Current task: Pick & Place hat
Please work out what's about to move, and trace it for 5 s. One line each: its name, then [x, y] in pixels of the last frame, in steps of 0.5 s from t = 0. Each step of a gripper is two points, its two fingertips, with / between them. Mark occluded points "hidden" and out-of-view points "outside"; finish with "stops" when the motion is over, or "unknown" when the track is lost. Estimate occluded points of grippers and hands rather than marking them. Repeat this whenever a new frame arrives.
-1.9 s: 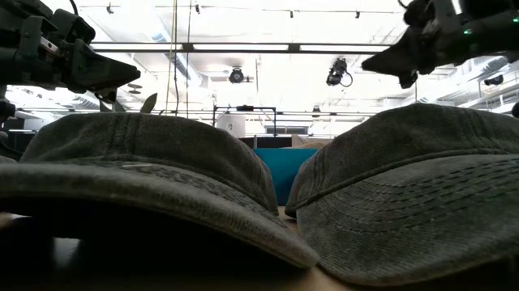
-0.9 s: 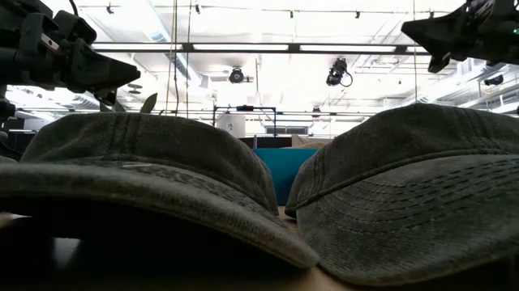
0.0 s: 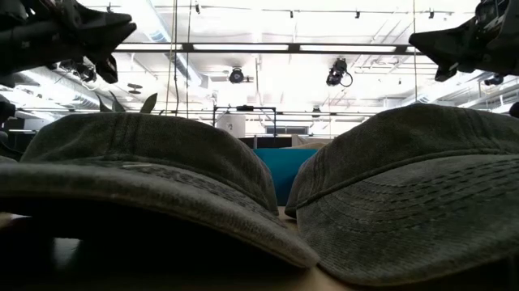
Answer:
robot's left gripper: [136, 25]/[131, 19] [128, 5]/outside outside outside outside outside outside outside outside outside outside
robot's right gripper: [410, 39]/[409, 40] [405, 81]/[405, 81] [405, 73]/[405, 73] stops

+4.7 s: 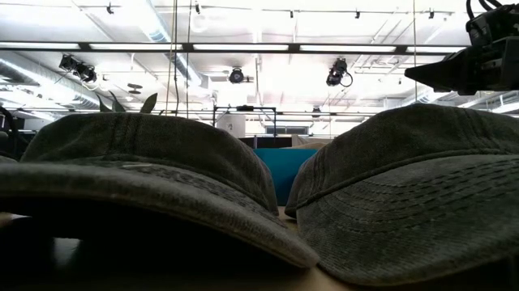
gray baseball cap: hidden hidden hidden hidden [69, 60] [131, 85] [194, 111] [197, 122] [191, 128] hidden hidden
robot's left gripper: outside outside outside outside [83, 39]/[82, 39] [180, 63]/[180, 64] [200, 96]/[199, 96] [193, 112]/[193, 113] [181, 116]/[180, 116] [182, 118]/[177, 119] [166, 107]/[154, 108]

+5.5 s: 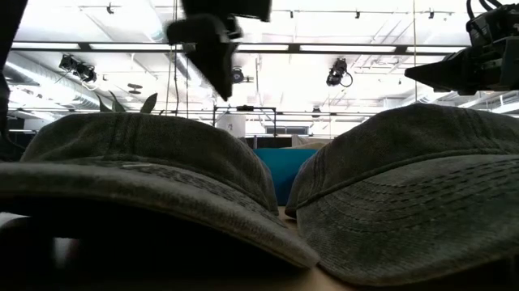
gray baseball cap: [149, 179] [149, 179] [149, 179] [149, 179] [149, 179] [149, 179] [149, 179] [149, 179] [149, 179] [138, 183] [144, 172]
robot's left gripper: [232, 96]/[228, 100] [242, 112]/[244, 115] [244, 111]/[250, 115] [238, 137]/[243, 143] [230, 139]/[234, 145] [227, 112]/[228, 114] [213, 80]/[203, 70] [187, 48]/[168, 25] [172, 127]/[150, 112] [157, 175]/[142, 169] [106, 155]/[105, 154]

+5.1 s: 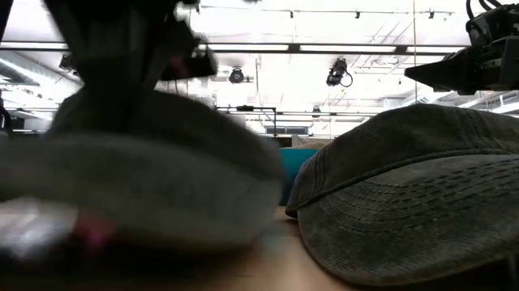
gray baseball cap: [146, 169] [197, 34] [207, 44] [200, 82] [193, 99] [188, 115] [184, 148] [181, 165] [184, 164] [186, 161] [187, 157]
robot's left gripper: [123, 133]/[122, 132] [188, 9]/[187, 9] [194, 32]/[193, 32] [193, 67]/[193, 68] [176, 84]/[176, 84] [184, 102]/[184, 102] [176, 146]/[176, 146] [177, 177]/[177, 177] [183, 178]/[182, 179] [201, 128]/[199, 130] [266, 56]/[263, 51]

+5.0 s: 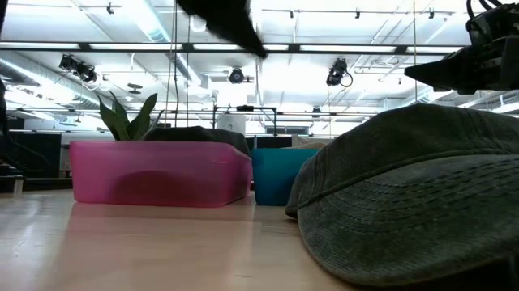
gray baseball cap: [420, 192] [420, 192] [420, 192] [420, 192] [421, 192] [421, 190] [414, 192] [404, 194] [388, 157] [325, 90] [227, 57]
robot's left gripper: [266, 56]/[263, 51] [321, 25]/[319, 13] outside [443, 72]/[457, 58] [426, 95]/[438, 83] [417, 142]/[428, 136] [418, 155]/[422, 152] [418, 153]/[418, 152] [384, 124]/[384, 124] [326, 60]/[326, 60] [229, 35]/[229, 35]

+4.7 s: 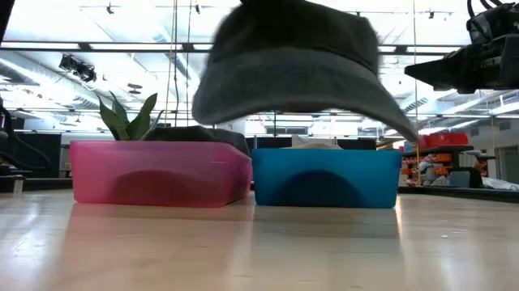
gray baseball cap: [295, 63] [225, 59] [204, 74] [181, 113] [188, 151] [193, 166] [190, 164] [183, 158] [181, 156] stops
pink plastic bin: [160, 173] [160, 173] [160, 173] [160, 173] [171, 174] [179, 174] [175, 173] [160, 173] [156, 173] stops
blue plastic bin: [326, 178] [326, 178] [326, 178] [326, 178] [335, 178] [343, 179] stops
robot's left gripper: [288, 40]/[288, 40] [226, 28]/[226, 28] [191, 62]/[191, 62] [177, 92]/[177, 92] [197, 161]/[197, 161] [194, 180]/[194, 180] [191, 179]/[191, 179] [187, 138]/[186, 138] [177, 123]/[177, 123] [148, 123]/[150, 125] [158, 147]/[160, 148]

